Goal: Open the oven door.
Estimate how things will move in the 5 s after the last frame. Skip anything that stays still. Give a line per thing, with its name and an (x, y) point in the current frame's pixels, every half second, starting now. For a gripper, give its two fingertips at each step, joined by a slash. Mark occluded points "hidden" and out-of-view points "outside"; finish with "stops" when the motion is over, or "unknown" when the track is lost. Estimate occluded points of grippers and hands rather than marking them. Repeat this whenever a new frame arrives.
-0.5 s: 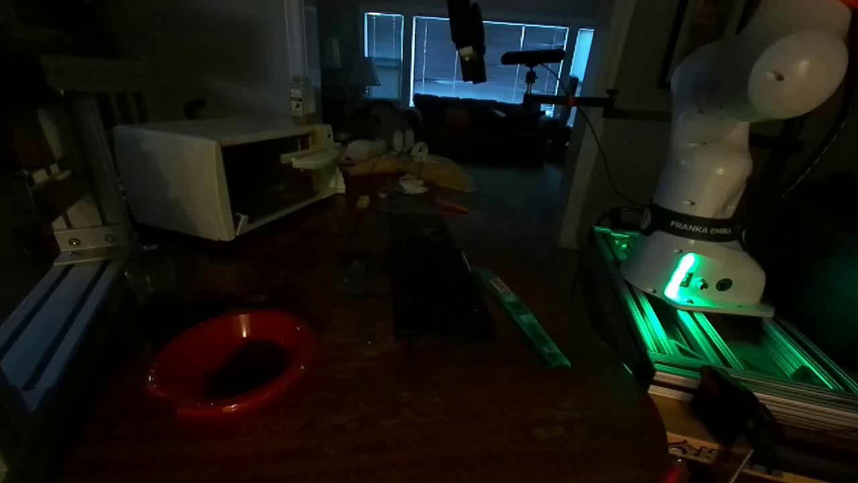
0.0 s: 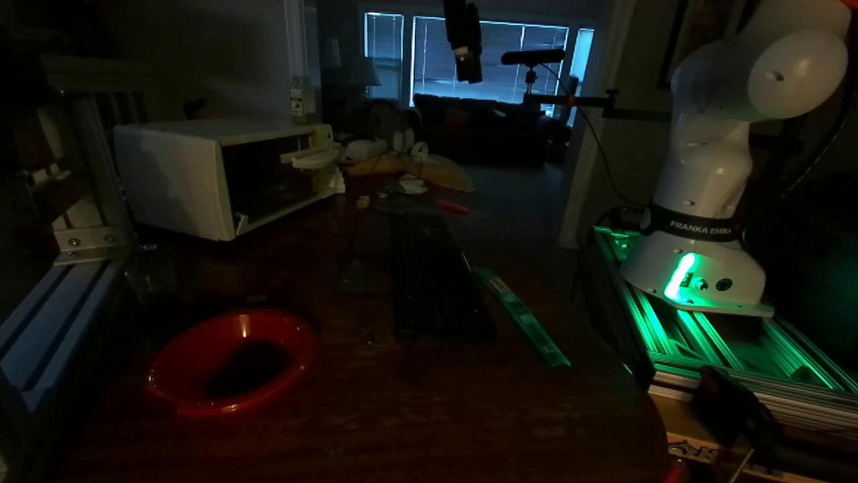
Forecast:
glass oven door with white handle: (292, 184) (292, 184) (292, 184) (292, 184) (292, 184) (292, 184) (293, 185) (296, 187) (301, 192) (307, 200) (311, 208)
black robot gripper: (463, 81)/(475, 82) (418, 82)/(429, 84) (373, 84)/(383, 86) (331, 87)/(340, 88) (328, 108)/(339, 108) (325, 130)/(338, 127) (324, 144)/(339, 140) (327, 149)/(343, 144) (332, 158)/(349, 152) (339, 171)/(357, 164) (343, 176)/(364, 168)

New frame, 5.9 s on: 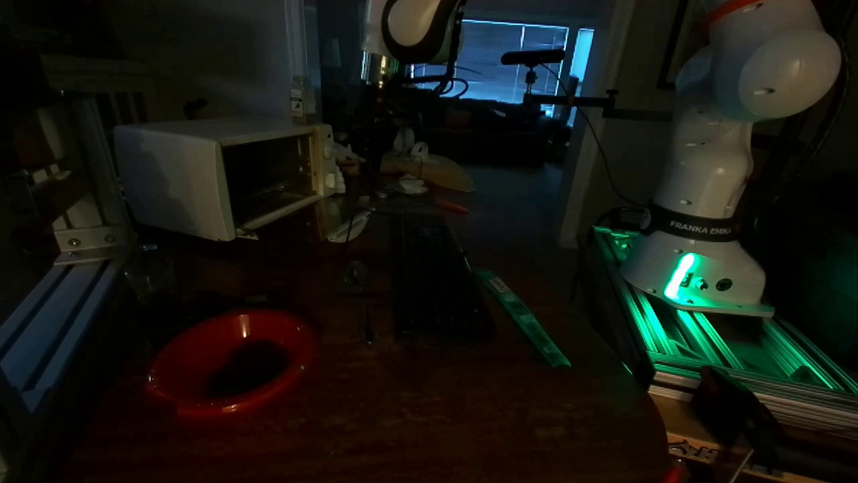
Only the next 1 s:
black robot gripper: (349, 170)/(374, 165) (362, 138)/(392, 137) (366, 102)/(397, 101)

